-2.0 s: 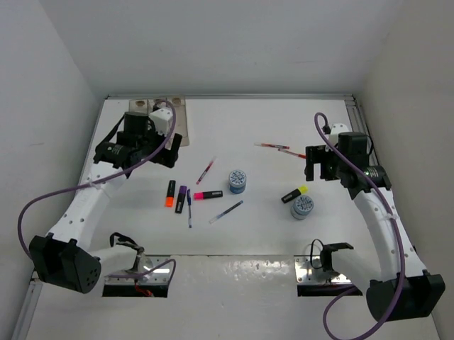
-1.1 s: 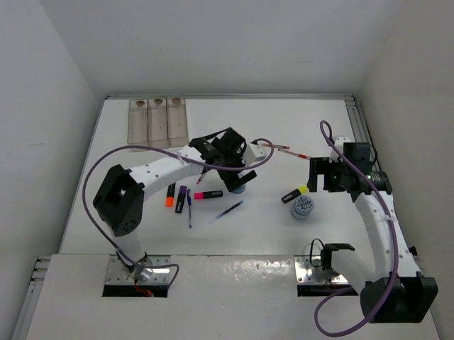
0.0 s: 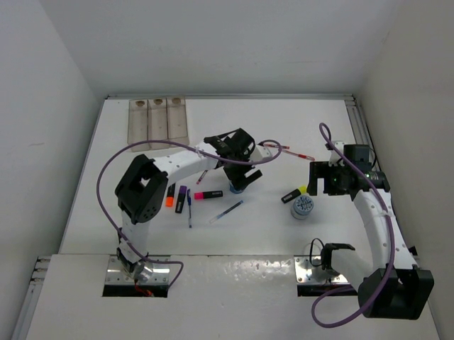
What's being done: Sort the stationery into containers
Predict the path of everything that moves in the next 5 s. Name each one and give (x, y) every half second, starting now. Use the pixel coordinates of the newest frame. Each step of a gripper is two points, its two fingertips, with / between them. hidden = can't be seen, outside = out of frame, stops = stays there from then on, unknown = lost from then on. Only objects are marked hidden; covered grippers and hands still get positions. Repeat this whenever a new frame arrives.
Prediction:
blue round jar: (238, 181) (238, 181) (236, 181) (212, 160) (147, 104) (135, 108) (137, 112) (139, 117) stops
robot's left gripper: (234, 171)/(243, 188) (234, 172)/(242, 185) (233, 173)/(242, 187) (209, 156)/(221, 166) (121, 85)/(139, 88) (126, 108)/(142, 109) (128, 112)/(143, 113) (127, 112)/(145, 113) (142, 97)/(160, 103) (257, 159)/(263, 180) (299, 181)/(304, 203)
robot's right gripper: (308, 190)/(334, 189) (308, 189)/(334, 188) (308, 189)/(334, 188) (308, 189)/(333, 188) (305, 188)/(330, 187) (304, 190)/(328, 189) (303, 190)/(328, 190) (303, 191)/(328, 191) (310, 190)/(335, 190) (326, 181)/(352, 190) (335, 178)/(358, 193)

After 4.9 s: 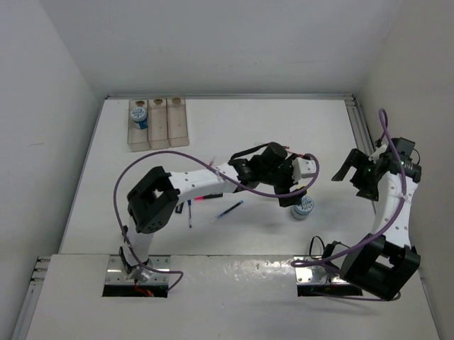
blue round jar: (302, 207) (302, 207) (302, 207) (292, 203) (192, 135) (142, 127) (135, 129) (136, 133) (138, 137) stops
robot's left gripper: (297, 180)/(301, 203) (308, 192)/(312, 214) (305, 196)/(310, 216) (295, 190)/(300, 205) (182, 101)/(197, 108) (130, 126)/(145, 127) (127, 126)/(142, 127) (129, 126)/(143, 127) (131, 127)/(148, 128) (145, 113)/(158, 119) (204, 161)/(211, 170)
robot's right gripper: (334, 179)/(357, 193) (334, 176)/(355, 192) (336, 176)/(357, 192) (335, 178)/(356, 193) (312, 174)/(334, 182) (297, 174)/(319, 179) (296, 175)/(319, 180) (295, 176)/(318, 181) (294, 176)/(317, 180) (293, 177)/(316, 179) (295, 180)/(316, 181)

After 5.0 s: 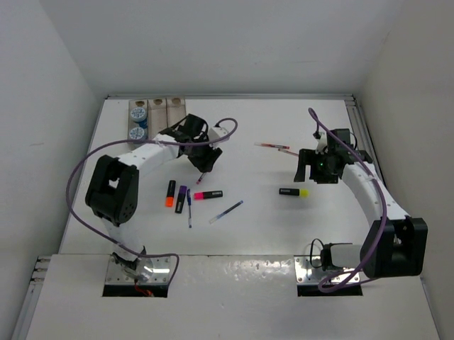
pinkish red gel pen: (206, 170) (206, 170) (207, 169) (162, 98) (159, 114) (155, 129) stops
red gel pen: (296, 154) (296, 154) (296, 154) (296, 154) (296, 154) (296, 154) (296, 154) (296, 154) (293, 171) (268, 177) (245, 186)
robot's left gripper: (204, 161)/(211, 170) (204, 173)/(208, 178) (205, 170)/(207, 171) (161, 95)/(163, 95) (161, 122)/(164, 121) (158, 123)/(173, 122) (174, 122)/(184, 123) (177, 126)/(186, 128) (176, 125)/(185, 127) (201, 147)/(207, 157) (225, 175)/(228, 184)
robot's right gripper: (295, 180)/(316, 181) (298, 178)/(317, 178) (298, 179)/(317, 179) (295, 179)/(314, 180) (295, 179)/(312, 177) (300, 160)/(311, 156) (303, 161)/(312, 156) (303, 161)/(309, 156) (303, 172)/(304, 170) (277, 179)/(278, 177) (254, 184)/(254, 182)

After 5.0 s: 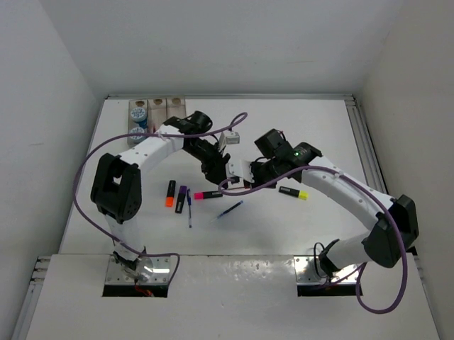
red gel pen: (243, 187) (240, 183) (224, 162) (165, 107) (158, 121) (157, 129) (157, 129) (157, 129) (157, 129) hidden (157, 129)
red pen with clear cap: (270, 140) (270, 140) hidden (270, 140) (270, 140) (270, 140) (270, 140) (273, 142) (275, 149) (264, 157) (245, 173)
robot's left gripper: (226, 178)/(228, 187) (228, 193)/(228, 196) (212, 171)/(212, 172) (160, 116)/(162, 116) (157, 127)/(160, 126) (152, 122)/(169, 120) (152, 113)/(170, 111) (158, 117)/(176, 116) (161, 122)/(179, 121) (178, 141)/(188, 152) (207, 163)/(206, 179)
robot's right gripper: (255, 185)/(254, 183) (254, 183)/(254, 181) (251, 170)/(257, 150) (262, 146)/(276, 139) (264, 140)/(279, 141) (269, 135)/(284, 140) (270, 134)/(283, 139) (273, 138)/(283, 142) (277, 150)/(278, 151) (263, 153)/(264, 153) (234, 180)/(235, 180)

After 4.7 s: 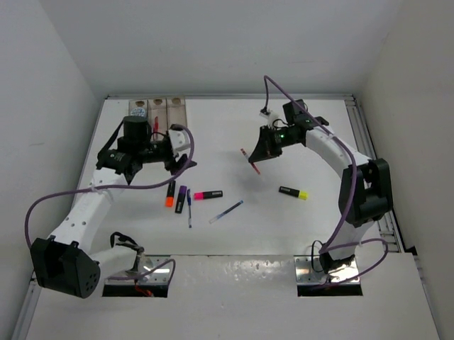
red pen with clear cap: (252, 163) (240, 183) (233, 195) (222, 177) (188, 134) (163, 112) (163, 122) (167, 127) stops
blue pen with clear cap: (226, 212) (226, 212) (226, 212) (226, 212) (226, 212) (226, 212) (226, 212) (226, 212) (227, 211) (225, 200) (221, 162)
robot's left gripper: (192, 145)/(197, 163) (216, 174)/(212, 189) (221, 182)/(218, 192) (212, 185)/(212, 187) (173, 135)/(175, 135) (161, 117)/(162, 117) (153, 126)/(164, 123) (152, 117)/(165, 115) (157, 121)/(171, 122) (155, 126)/(168, 129) (185, 140)/(193, 145)
robot's right gripper: (249, 161)/(250, 161) (229, 188)/(230, 188) (225, 194)/(225, 194) (230, 177)/(233, 181) (255, 174)/(260, 174) (250, 186)/(253, 180) (244, 201)/(244, 192) (236, 205)/(234, 196) (237, 211)/(235, 206) (238, 210)/(238, 209) (229, 154)/(229, 153)

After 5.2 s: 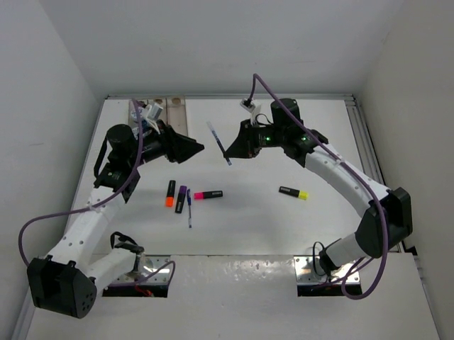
blue pen with clear cap: (219, 143) (212, 145) (192, 115) (165, 110) (156, 124) (152, 131) (151, 132) (151, 132) (151, 132) (151, 132) hidden
blue ballpoint pen: (189, 208) (189, 208) (189, 208) (189, 208) (189, 208) (189, 208) (189, 208) (192, 208) (193, 193) (191, 167) (191, 161)
robot's left gripper: (197, 141)/(204, 146) (210, 144)/(216, 147) (202, 128)/(203, 128) (161, 113)/(163, 113) (153, 112)/(162, 113) (124, 98)/(136, 96) (111, 116)/(127, 113) (106, 120)/(122, 117) (120, 123)/(134, 120) (168, 137)/(176, 137) (185, 143)/(192, 142)
robot's right gripper: (224, 154)/(225, 153) (218, 155)/(218, 155) (213, 157)/(219, 154) (230, 172)/(236, 167) (220, 181)/(227, 175) (189, 198)/(198, 194) (188, 209)/(197, 205) (192, 211)/(195, 210) (205, 198)/(205, 197) (193, 159)/(194, 158) (193, 163)/(193, 163)

